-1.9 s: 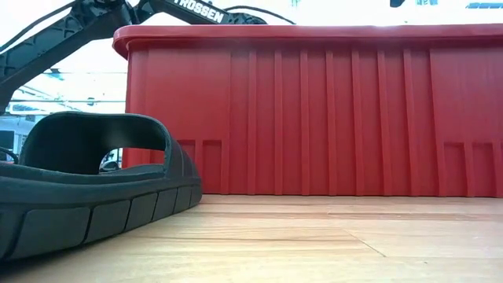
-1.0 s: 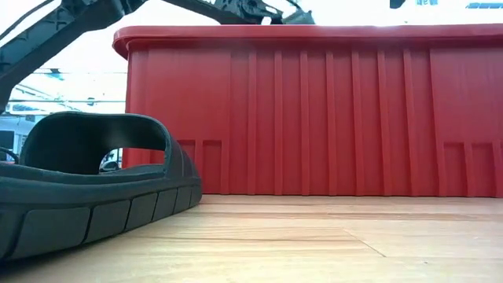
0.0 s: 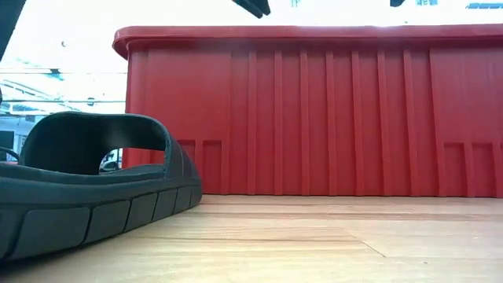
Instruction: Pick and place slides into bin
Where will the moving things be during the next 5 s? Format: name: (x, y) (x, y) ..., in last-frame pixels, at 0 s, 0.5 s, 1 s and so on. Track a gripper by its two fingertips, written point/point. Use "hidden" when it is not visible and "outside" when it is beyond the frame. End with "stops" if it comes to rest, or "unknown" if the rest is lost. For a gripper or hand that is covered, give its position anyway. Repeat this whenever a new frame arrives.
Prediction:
black slide sandal: (90, 182) (90, 182) (90, 182) (90, 182) (90, 182) (90, 182) (90, 182) (90, 182) (90, 182) (94, 177) (94, 136)
left gripper: (259, 17)/(268, 13) outside outside outside outside outside outside (70, 79)/(121, 73) (96, 121)/(134, 105) (127, 151)/(149, 131) (149, 155)/(160, 141)
right gripper: (391, 5)/(397, 6) (391, 7)/(396, 7) (388, 9)/(394, 10) (375, 13)/(381, 14) (357, 9)/(363, 10) (346, 12)/(352, 14) (344, 9)/(350, 10) outside outside outside outside

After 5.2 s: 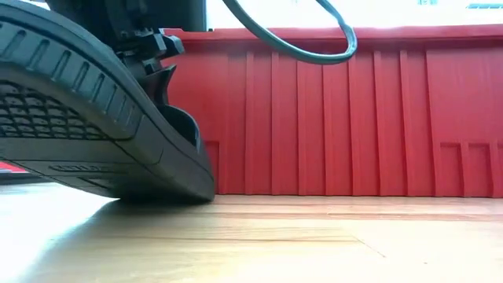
black slide sandal: (93, 112) (83, 97) (119, 20) hidden hidden hidden (255, 2) (261, 10) (268, 21) hidden hidden
left gripper: (156, 151)/(163, 141) (130, 114)/(138, 105) outside outside outside outside outside outside (262, 53)/(270, 51) (265, 92)/(273, 89) (273, 117)/(281, 115)

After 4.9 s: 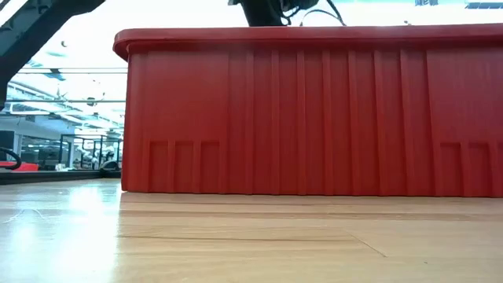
left gripper: (271, 114)/(279, 112) (280, 129)/(287, 127) (282, 137)/(291, 134) (280, 139)/(292, 136) (279, 141)/(292, 138) (279, 140)/(295, 137) (281, 137)/(297, 134) (282, 130)/(299, 127) (282, 109)/(299, 106) (276, 64)/(292, 60) outside

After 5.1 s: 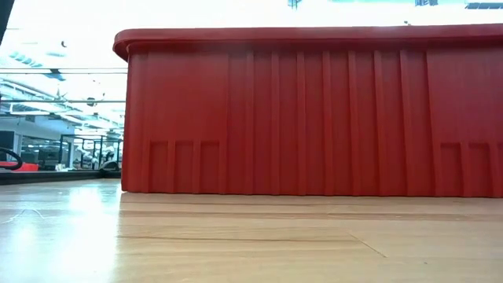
right gripper: outside outside outside outside outside outside outside (444, 20)/(451, 24) (434, 30)/(441, 35) (416, 47)/(425, 52) (399, 63)/(409, 69)

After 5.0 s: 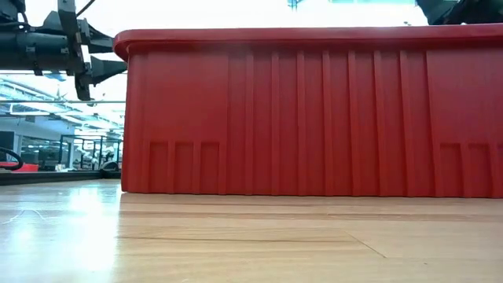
left gripper: (134, 66)/(137, 49) (132, 72)/(136, 56) (131, 79)/(136, 63) (130, 84)/(135, 69) stops
right gripper: (399, 63)/(409, 69) (391, 63)/(400, 69) (382, 63)/(391, 69) (376, 63)/(384, 69) stops

